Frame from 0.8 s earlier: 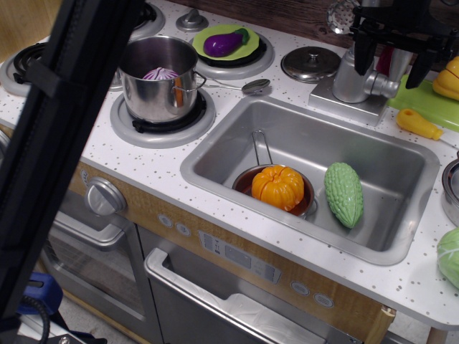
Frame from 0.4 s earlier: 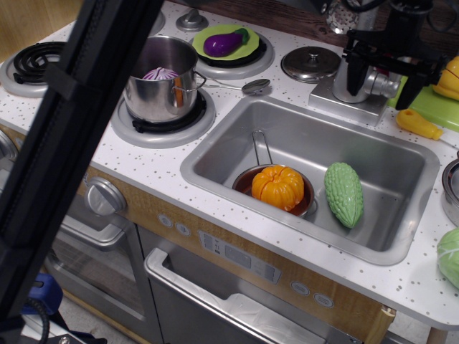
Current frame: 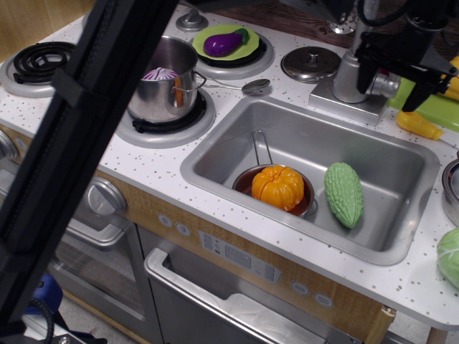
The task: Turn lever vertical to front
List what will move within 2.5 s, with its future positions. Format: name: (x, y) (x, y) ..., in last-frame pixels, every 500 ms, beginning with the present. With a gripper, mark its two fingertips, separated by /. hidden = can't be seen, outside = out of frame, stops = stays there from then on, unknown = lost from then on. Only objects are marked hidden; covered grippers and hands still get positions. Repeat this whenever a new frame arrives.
gray faucet lever: (398, 66) (398, 66) (398, 66) (398, 67) (391, 84) (387, 94)
black robot gripper: (361, 92)/(407, 112) (379, 52)/(424, 74) (384, 49)/(429, 67) (387, 55)/(417, 64) (377, 84)/(403, 91) (371, 101)/(397, 107)

